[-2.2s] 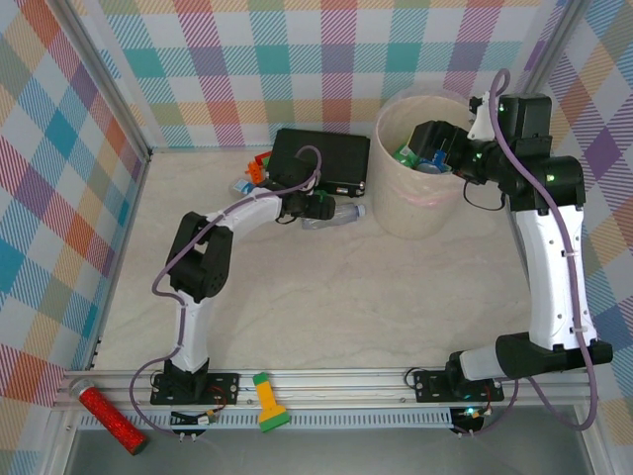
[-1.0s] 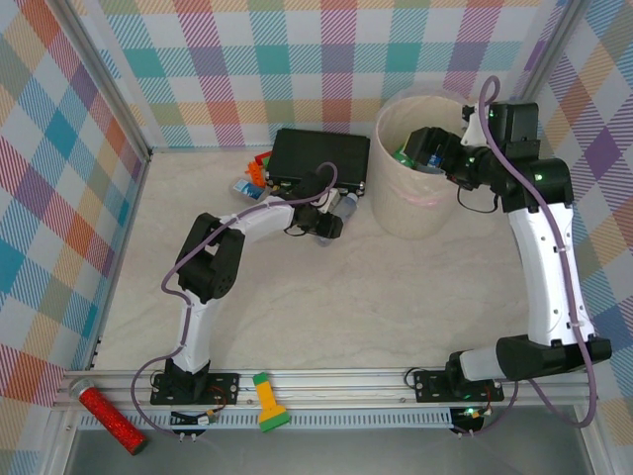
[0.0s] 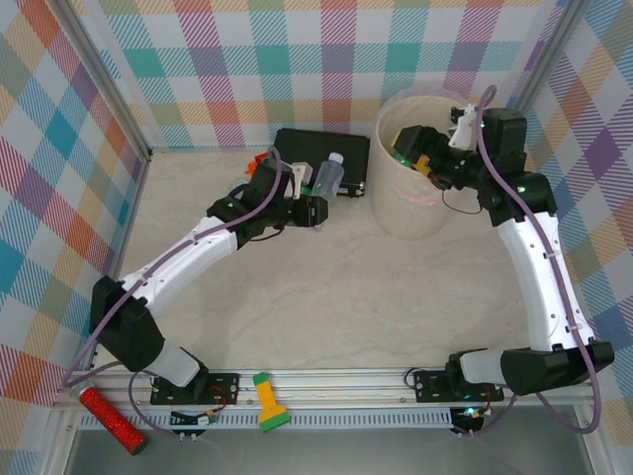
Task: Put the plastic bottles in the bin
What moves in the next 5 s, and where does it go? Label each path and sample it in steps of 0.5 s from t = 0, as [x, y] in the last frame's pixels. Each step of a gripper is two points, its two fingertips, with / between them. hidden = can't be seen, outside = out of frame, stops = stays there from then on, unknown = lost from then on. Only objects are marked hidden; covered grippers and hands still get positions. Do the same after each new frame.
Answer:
clear bottle with white cap: [325, 191] [322, 165] [324, 166] [325, 165] [383, 140] [419, 131] [415, 133] [404, 133] stops
robot's left gripper: [312, 209]/[326, 209] [314, 187]/[327, 185] [315, 189]/[327, 187] [308, 190]/[334, 184] [280, 180]/[309, 172] [276, 184]/[306, 176] [270, 184]/[301, 176] [270, 184]/[300, 176] [270, 190]/[300, 182] [261, 206]/[290, 191] [238, 211]/[262, 193]
robot's right gripper: [393, 143]/[413, 160] [335, 160]/[353, 173] [309, 157]/[327, 169] [316, 156]/[330, 165] [390, 113]/[402, 126] [421, 109]/[431, 125] [419, 114]/[430, 131] [415, 109]/[434, 136] [426, 90]/[446, 118] [400, 119]/[426, 140] [395, 138]/[424, 155]

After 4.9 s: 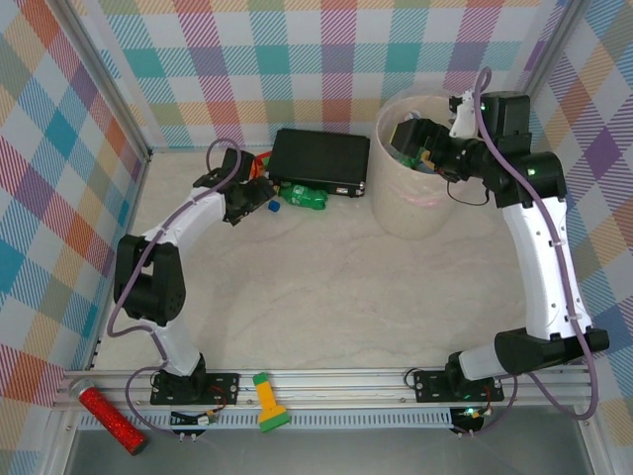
clear bottle with blue cap: [253, 193] [253, 193] [252, 193] [258, 186] [271, 175] [309, 175] [323, 176] [324, 174] [371, 148] [428, 134] [432, 135]
robot's left gripper: [241, 212]/[265, 194] [238, 202]/[259, 184] [245, 205]/[261, 191] [245, 209]/[258, 199] [263, 184]/[278, 175] [306, 178]/[322, 177] [319, 180]/[335, 181] [317, 178]/[337, 180] [298, 170]/[330, 172] [292, 171]/[325, 174] [285, 174]/[319, 176]
robot's right gripper: [394, 138]/[423, 155] [395, 138]/[424, 155] [395, 138]/[425, 155] [390, 137]/[419, 153] [377, 134]/[401, 151] [341, 142]/[358, 154] [320, 158]/[337, 168] [316, 161]/[330, 169] [369, 128]/[381, 139] [436, 104]/[448, 119] [434, 118]/[447, 133]

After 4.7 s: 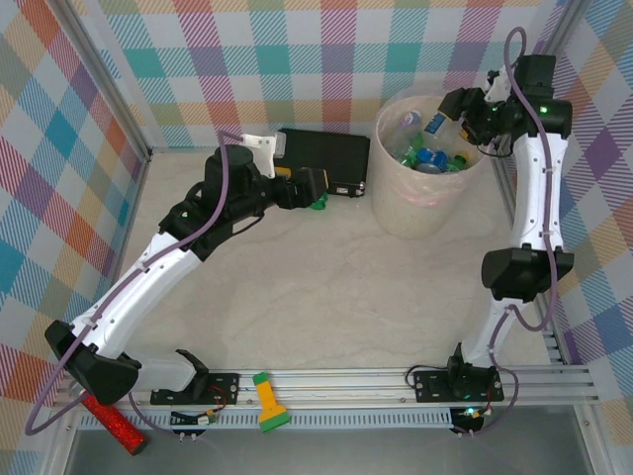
clear bottle with blue cap: [441, 132] [425, 137] [428, 134] stops
robot's left gripper: [290, 172]/[324, 175] [284, 174]/[318, 176] [284, 176]/[318, 177] [283, 180]/[317, 181] [278, 184]/[312, 183] [271, 208]/[304, 197] [284, 229]/[310, 210] [299, 217]/[319, 195] [303, 214]/[321, 190] [297, 211]/[312, 187] [292, 224]/[307, 204]
robot's right gripper: [439, 110]/[452, 125] [430, 109]/[451, 134] [437, 102]/[461, 125] [414, 103]/[439, 122] [409, 110]/[434, 129] [389, 121]/[421, 135] [380, 165]/[413, 174] [382, 178]/[414, 181] stops

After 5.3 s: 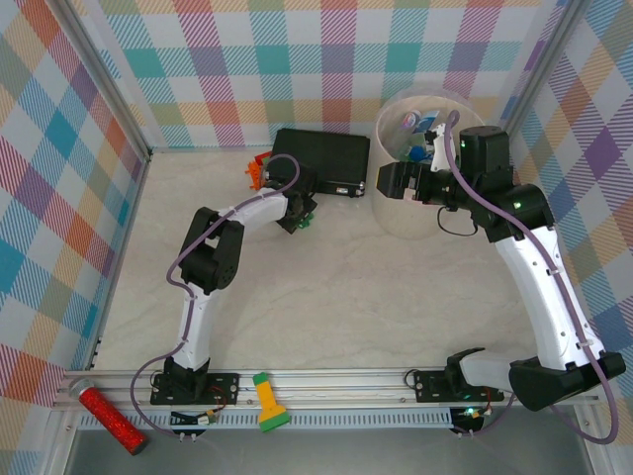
green bottle with yellow cap: [296, 206] [300, 208] [308, 204] [318, 180] [334, 167] [339, 166] [339, 160] [389, 137] [420, 142] [451, 146] [459, 153]
robot's left gripper: [293, 224]/[306, 209] [295, 226]/[310, 214] [301, 225]/[317, 216] [313, 192]/[330, 186] [332, 187]/[349, 184] [336, 187]/[353, 186] [326, 186]/[357, 182] [309, 177]/[340, 172] [312, 174]/[343, 168] [305, 164]/[331, 153] [305, 160]/[327, 148]
robot's right gripper: [379, 177]/[411, 180] [379, 176]/[411, 179] [372, 172]/[401, 177] [357, 162]/[377, 174] [347, 151]/[358, 166] [332, 156]/[343, 170] [332, 150]/[342, 161] [386, 124]/[395, 136] [438, 118]/[449, 133] [454, 128]/[465, 144] [463, 112]/[486, 141]

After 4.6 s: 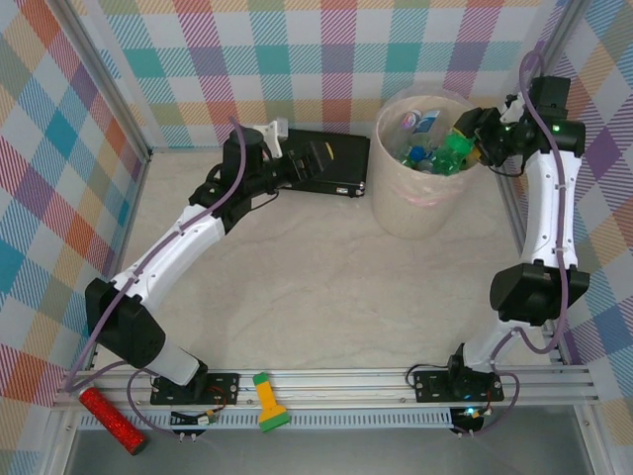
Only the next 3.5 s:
robot's left gripper: [304, 163]/[329, 152] [305, 162]/[328, 149] [306, 163]/[328, 150] [266, 178]/[296, 162] [204, 219]/[240, 207] [183, 245]/[218, 235] [193, 239]/[226, 233] [199, 234]/[232, 230]
robot's right gripper: [457, 129]/[469, 146] [464, 112]/[487, 140] [462, 116]/[486, 144] [455, 156]/[481, 176] [426, 235]/[460, 241] [418, 237]/[453, 238] [413, 232]/[446, 229] [417, 228]/[449, 227]

